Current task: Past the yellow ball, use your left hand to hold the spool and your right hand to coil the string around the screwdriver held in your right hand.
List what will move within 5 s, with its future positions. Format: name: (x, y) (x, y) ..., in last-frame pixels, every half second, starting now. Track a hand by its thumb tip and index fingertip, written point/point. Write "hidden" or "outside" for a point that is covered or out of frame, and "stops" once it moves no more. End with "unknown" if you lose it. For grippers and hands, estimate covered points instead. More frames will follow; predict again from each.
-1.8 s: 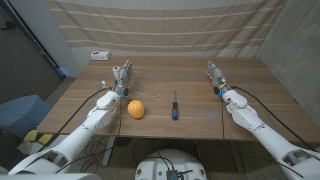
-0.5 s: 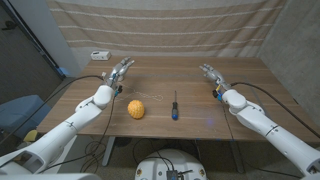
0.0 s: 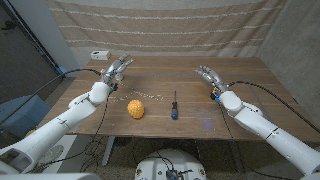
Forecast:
left robot hand: (134, 60)/(129, 55) (130, 58)/(127, 52) (127, 57)/(124, 50) (124, 56)/(122, 49) (123, 55)/(120, 49) (121, 54)/(119, 48) (120, 53)/(118, 46) (119, 51)/(116, 45) stops
right robot hand: (195, 71)/(201, 66) (190, 73)/(197, 67) (186, 76)/(193, 70) (182, 80)/(191, 74) (179, 84)/(188, 77) (177, 87)/(186, 81) (175, 91)/(184, 84) (173, 94)/(183, 88) (171, 98)/(181, 92) (170, 102)/(179, 96) (170, 106)/(178, 100)

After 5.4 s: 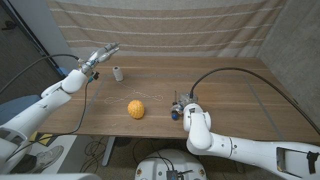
black and blue screwdriver: (175, 107) (175, 104) (174, 103) (174, 102) (175, 102) (175, 102) (175, 101) (175, 95) (179, 82) (179, 80) (179, 80)
left robot hand: (119, 48)/(119, 44) (119, 48)/(120, 44) (119, 48)/(120, 44) (120, 48)/(121, 43) (120, 48)/(121, 43) (120, 48)/(121, 43) (122, 53)/(121, 44) (122, 59)/(121, 46) (120, 64)/(119, 52) (119, 68)/(119, 57) (120, 70)/(121, 61)
right robot hand: (171, 109)/(178, 103) (177, 111)/(181, 103) (179, 111)/(184, 104) (181, 110)/(186, 104) (180, 109)/(184, 103) (178, 109)/(180, 101) (177, 107)/(179, 100) (178, 101)/(180, 94) (180, 90)/(183, 83) (180, 88)/(184, 80) (180, 88)/(184, 80)

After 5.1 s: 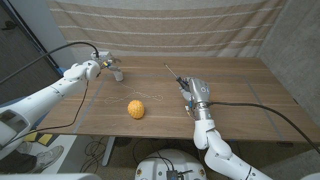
black and blue screwdriver: (178, 80) (178, 79) (179, 79) (179, 79) (179, 79) (177, 77) (175, 74) (173, 73) (171, 71) (164, 70) (157, 69)
white spool of string: (118, 73) (118, 73) (118, 73) (120, 69) (123, 61) (126, 53) (131, 49) (136, 46) (141, 44) (145, 39) (148, 37)
loose white string: (134, 94) (134, 94) (134, 94) (134, 94) (134, 93) (134, 92) (134, 92) (134, 91) (136, 91) (138, 90) (139, 89)
left robot hand: (120, 71)/(121, 62) (119, 72)/(121, 65) (119, 73)/(122, 68) (120, 71)/(123, 66) (123, 65)/(126, 58) (125, 57)/(128, 48) (128, 53)/(131, 43) (131, 50)/(137, 40) (135, 48)/(142, 37) (140, 43)/(145, 32) (144, 41)/(149, 29)
right robot hand: (179, 88)/(183, 80) (179, 87)/(183, 79) (179, 87)/(183, 79) (179, 87)/(183, 79) (179, 86)/(183, 79) (178, 84)/(181, 77) (176, 82)/(179, 74) (174, 80)/(177, 72) (173, 78)/(175, 70) (166, 77)/(168, 69) (160, 76)/(162, 67)

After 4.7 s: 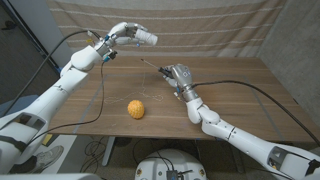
black and blue screwdriver: (161, 70) (154, 69) (166, 66) (168, 66) (162, 66) (154, 65) (153, 60) (162, 56) (175, 54) (179, 56) (170, 60)
white spool of string: (146, 37) (150, 36) (145, 37) (147, 35) (153, 36) (156, 37) (153, 40) (149, 44) (146, 48) (148, 50) (153, 47)
loose white string: (138, 89) (139, 89) (138, 89) (138, 89) (141, 89) (141, 89) (142, 89) (146, 88) (151, 85) stops
left robot hand: (142, 42)/(147, 30) (145, 40)/(150, 29) (140, 40)/(146, 29) (142, 40)/(148, 28) (148, 40)/(154, 29) (151, 41)/(157, 30) (148, 44)/(155, 33) (144, 48)/(151, 38) (141, 51)/(148, 41) (143, 53)/(150, 43) (147, 50)/(155, 40)
right robot hand: (163, 76)/(166, 68) (158, 75)/(159, 67) (169, 72)/(170, 64) (170, 73)/(172, 65) (165, 72)/(167, 64) (157, 71)/(158, 63) (155, 68)/(157, 59) (162, 63)/(167, 55) (175, 61)/(179, 54) (180, 63)/(183, 56) (172, 67)/(175, 60)

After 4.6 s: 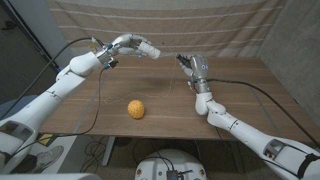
black and blue screwdriver: (179, 57) (168, 61) (157, 66) (152, 69) (151, 69) (162, 60) (170, 54) (175, 54) (178, 56) (177, 59) (170, 62)
white spool of string: (149, 50) (154, 46) (158, 42) (155, 43) (147, 45) (141, 51) (140, 57) (144, 58) (150, 57) (153, 47) (152, 37)
loose white string: (153, 85) (150, 86) (147, 87) (145, 88) (143, 89) (147, 87) (150, 85) stops
left robot hand: (143, 53)/(151, 44) (148, 50)/(156, 39) (153, 46)/(160, 35) (149, 46)/(156, 35) (142, 48)/(149, 39) (136, 54)/(142, 45) (135, 59)/(142, 50) (139, 61)/(146, 51) (144, 60)/(152, 50) (147, 51)/(154, 39) (147, 42)/(153, 28)
right robot hand: (180, 64)/(183, 57) (170, 68)/(173, 60) (161, 73)/(162, 64) (156, 74)/(156, 66) (156, 74)/(155, 66) (165, 66)/(167, 58) (173, 61)/(175, 53) (177, 61)/(180, 53) (179, 62)/(182, 55) (179, 65)/(181, 57) (174, 67)/(175, 60)

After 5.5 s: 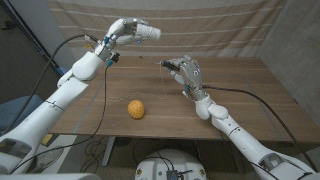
black and blue screwdriver: (164, 64) (170, 57) (175, 50) (179, 50) (179, 52) (177, 57) (173, 62) (166, 66) (167, 63) (169, 58) (170, 54)
white spool of string: (148, 32) (143, 38) (138, 44) (142, 50) (148, 50) (153, 46) (155, 40) (150, 31) (143, 34) (135, 39) (138, 50)
left robot hand: (144, 38)/(148, 24) (139, 43)/(143, 30) (134, 48)/(138, 37) (138, 53)/(143, 42) (142, 54)/(149, 42) (148, 51)/(155, 38) (150, 46)/(157, 32) (146, 37)/(152, 23) (139, 39)/(143, 26) (132, 44)/(135, 32) (134, 54)/(137, 43)
right robot hand: (167, 69)/(169, 61) (172, 63)/(175, 55) (177, 57)/(181, 49) (180, 56)/(183, 49) (181, 59)/(183, 51) (180, 64)/(182, 56) (177, 68)/(178, 60) (171, 71)/(171, 63) (171, 68)/(171, 60) (172, 64)/(173, 56) (173, 60)/(175, 52)

